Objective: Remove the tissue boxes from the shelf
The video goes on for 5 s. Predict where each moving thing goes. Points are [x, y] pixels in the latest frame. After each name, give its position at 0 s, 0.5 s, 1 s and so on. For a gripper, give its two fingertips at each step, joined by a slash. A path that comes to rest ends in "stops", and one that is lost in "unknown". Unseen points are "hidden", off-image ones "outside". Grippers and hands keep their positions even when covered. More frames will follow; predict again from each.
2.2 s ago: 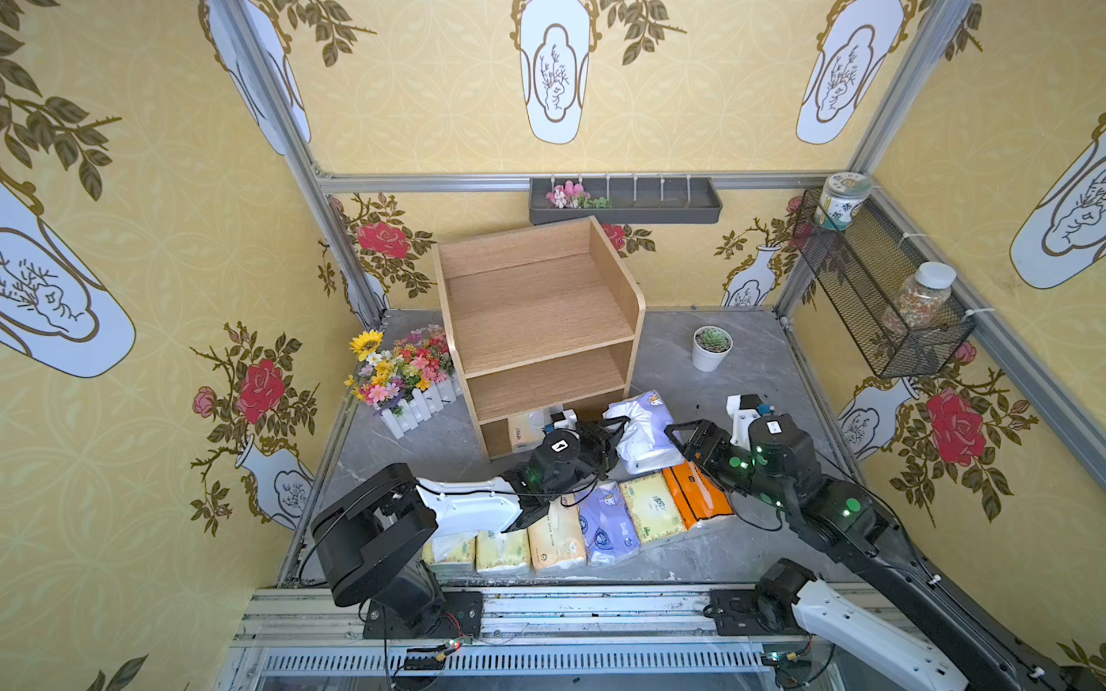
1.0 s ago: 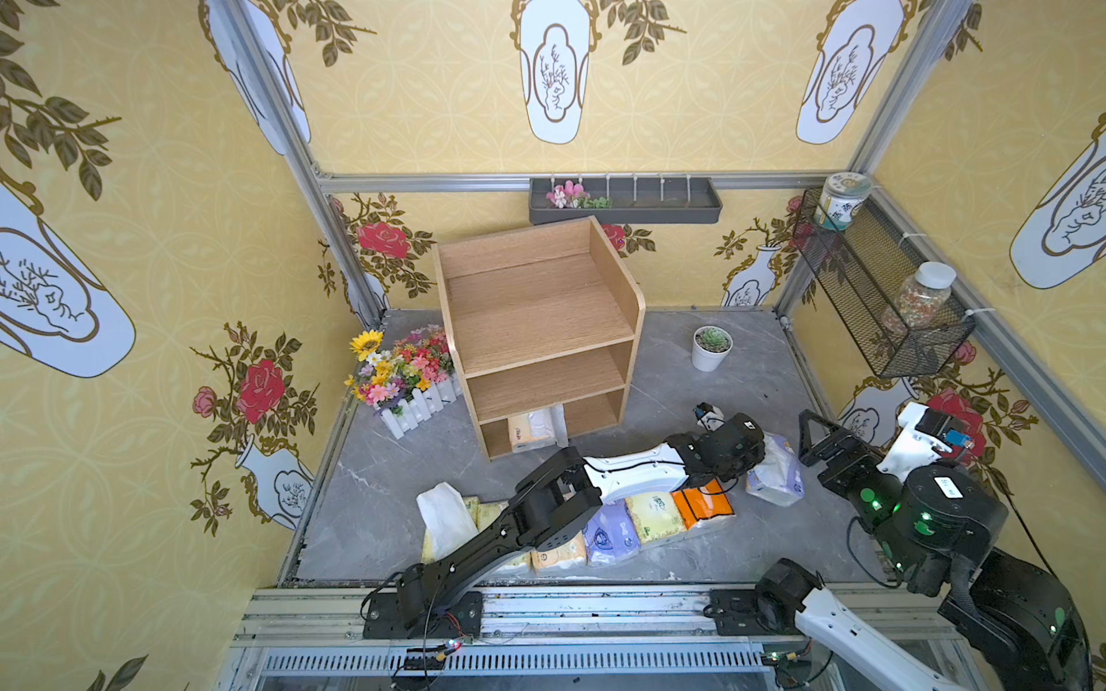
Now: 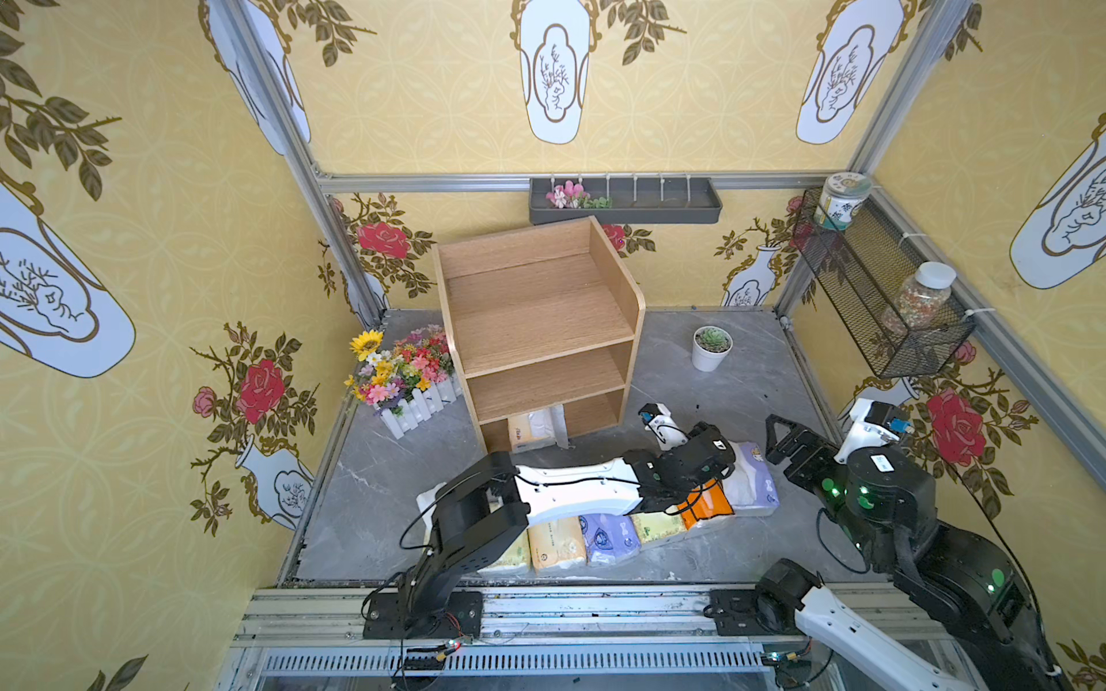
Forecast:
peach tissue pack: [534, 423] [534, 423] [534, 423] [534, 423] [534, 423] [534, 423] [534, 423] [536, 426] [542, 432] [551, 438] [560, 440]
robot's left gripper: [694, 447]/[717, 428] [600, 451]/[617, 434] [526, 471]/[537, 453] [491, 479]/[499, 459] [485, 482]/[493, 461] [485, 482]/[493, 461] [484, 484]/[491, 463] [483, 484]/[491, 463] [493, 494]/[501, 459] [521, 491]/[518, 455] [536, 470]/[528, 436]
robot's right gripper: [767, 417]/[811, 441] [686, 412]/[724, 429] [603, 440]/[634, 452] [562, 447]/[583, 458] [551, 435]/[566, 445] [548, 428]/[558, 436] [548, 433]/[553, 437] [548, 430]/[549, 430] [562, 442]/[562, 443] [567, 440]/[567, 441] [572, 436]/[573, 437]

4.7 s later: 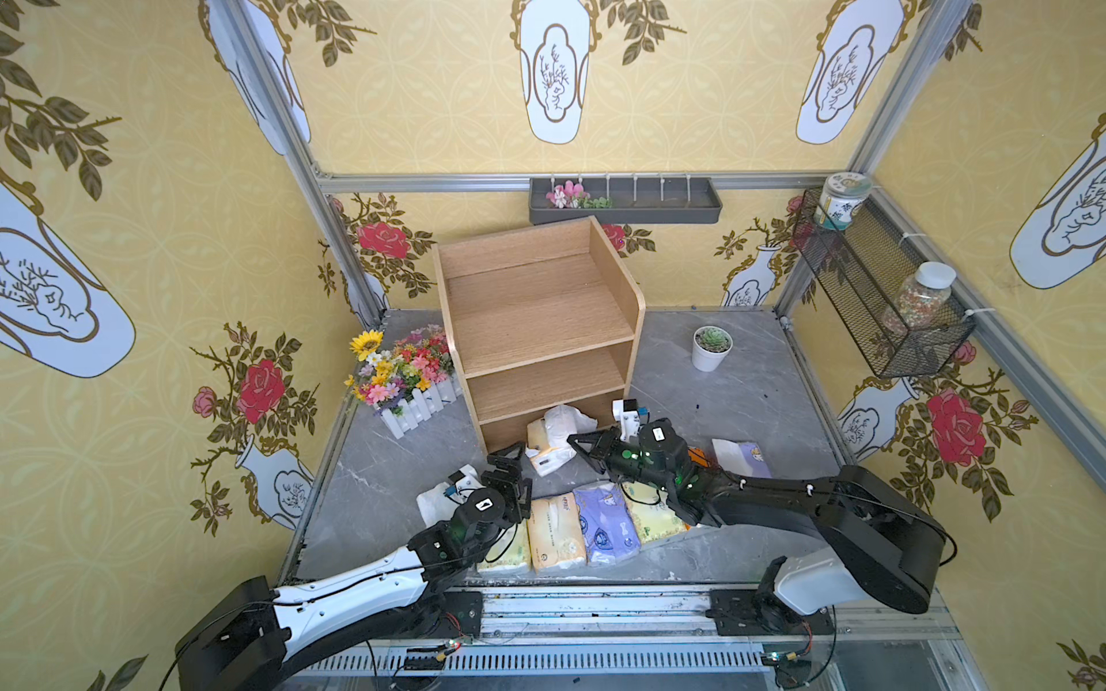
peach tissue pack: [556, 439] [564, 441] [579, 438] [629, 429] [666, 422] [682, 416] [698, 411] [694, 414] stops
robot's left gripper: [530, 479]/[524, 443] [544, 461]/[536, 432] [560, 441]/[557, 430] [601, 433]/[600, 424] [677, 400]/[682, 392] [690, 389]/[697, 382] [680, 400]/[686, 392] [666, 417]/[689, 392] [660, 403]/[688, 384] [673, 423]/[707, 418] [563, 448]/[602, 436]
robot's right gripper: [569, 439]/[569, 440] [574, 443]/[574, 444] [591, 450]/[591, 451] [648, 428]/[672, 445] [763, 416]/[797, 434] [783, 422]/[820, 439] [768, 429]/[804, 447] [762, 435]/[798, 453] [744, 430]/[782, 448] [759, 415]/[803, 435] [726, 409]/[777, 427]

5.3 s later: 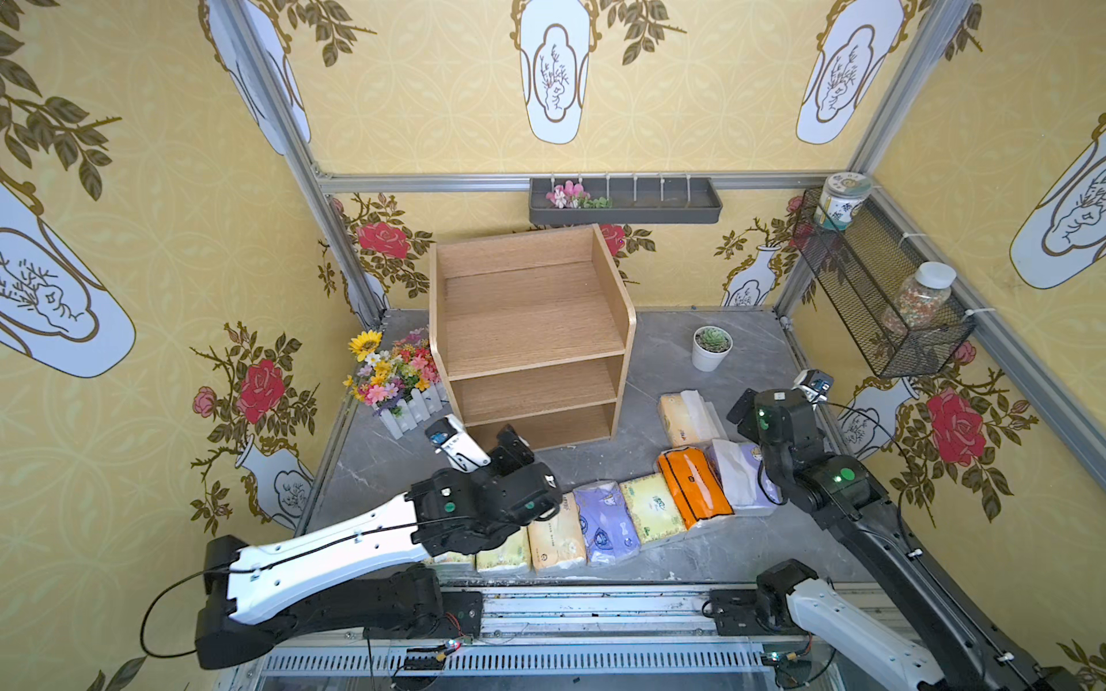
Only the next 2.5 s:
robot's left gripper: [474, 456]/[508, 429] [385, 439]/[425, 407] [328, 413]/[369, 373] [365, 442]/[406, 414] [392, 436]/[433, 419] [402, 426]/[444, 413]
robot's right gripper: [746, 395]/[792, 421] [772, 394]/[805, 428] [780, 394]/[815, 425] [728, 414]/[772, 424] stops

